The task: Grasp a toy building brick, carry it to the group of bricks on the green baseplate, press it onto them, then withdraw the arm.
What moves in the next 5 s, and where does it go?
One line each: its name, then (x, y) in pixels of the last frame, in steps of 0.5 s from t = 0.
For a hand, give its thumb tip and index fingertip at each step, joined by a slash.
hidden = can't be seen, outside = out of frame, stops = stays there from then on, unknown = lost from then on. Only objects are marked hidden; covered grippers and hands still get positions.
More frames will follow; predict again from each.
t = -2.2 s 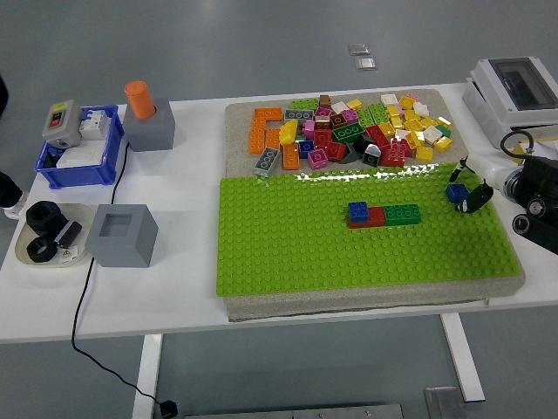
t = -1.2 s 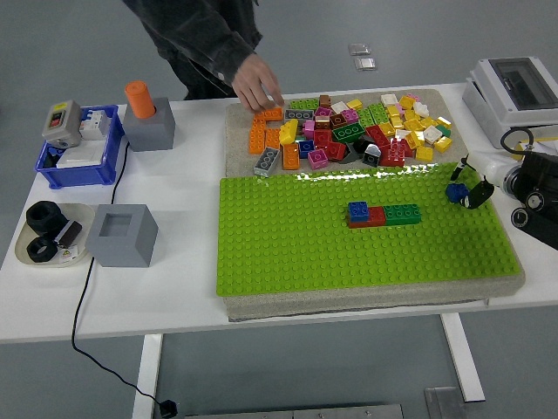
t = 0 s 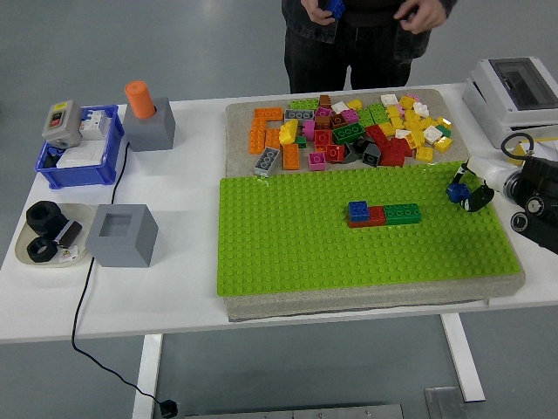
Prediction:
small blue brick: (458, 193) (459, 193) (465, 190) (463, 189) (436, 181) (415, 190) (398, 200) (392, 205) (391, 200) (388, 198) (383, 203)
small blue brick: (336, 8) (320, 4) (331, 15) (394, 58) (459, 127) hidden hidden (466, 190) stops
white and black robot hand: (462, 205)/(453, 183) (464, 207)/(457, 183) (469, 204)/(462, 181) (467, 203)/(459, 180) (440, 194)/(432, 170) (419, 202)/(409, 180) (403, 212)/(393, 189) (398, 218)/(388, 194) (395, 212)/(386, 189) (392, 211)/(383, 187) (388, 217)/(380, 192)
human hand on the left: (331, 13)/(333, 20) (312, 9)/(318, 19) (323, 12)/(329, 28) (280, 48)/(276, 54) (268, 40)/(266, 43) (274, 19)/(273, 23) (281, 9)/(281, 15) (269, 12)/(269, 19) (197, 13)/(193, 18) outside outside
human hand on the right: (395, 17)/(404, 26) (327, 3)/(322, 16) (335, 5)/(331, 24) (389, 49)/(394, 70) (453, 120)/(465, 137) (468, 171)/(479, 186) (459, 173)/(477, 187) (441, 137)/(461, 145) (344, 55)/(351, 52) outside outside

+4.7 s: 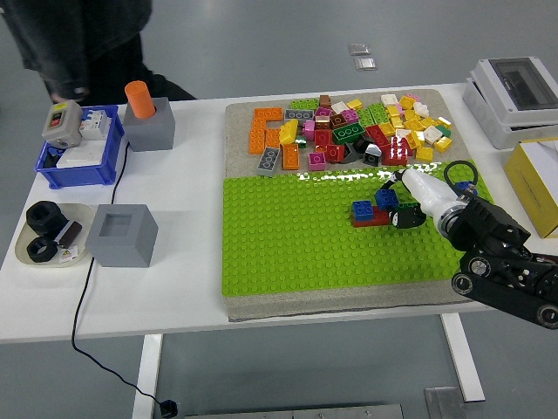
small blue brick: (386, 199) (381, 206) (382, 208) (383, 208) (379, 209) stops
white and black robot hand: (391, 212)/(383, 189) (386, 220)/(378, 195) (385, 222)/(377, 196) (387, 223)/(378, 196) (383, 224)/(375, 198) (382, 224)/(374, 198) (383, 224)/(375, 197) (383, 224)/(375, 197) (381, 225)/(373, 198) (379, 226)/(371, 199) (380, 223)/(371, 192)

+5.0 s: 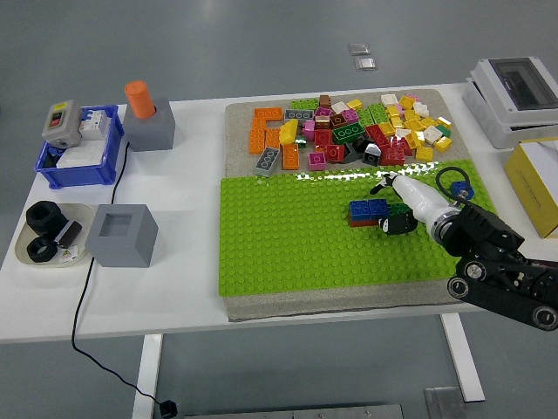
white and black robot hand: (380, 223)/(371, 192) (376, 218)/(377, 168) (375, 223)/(378, 189) (377, 224)/(377, 197) (377, 225)/(377, 204) (377, 224)/(376, 204) (376, 215)/(375, 196) (414, 172)/(417, 152) (468, 171)/(478, 127) (477, 190)/(483, 146) (473, 201)/(474, 161)

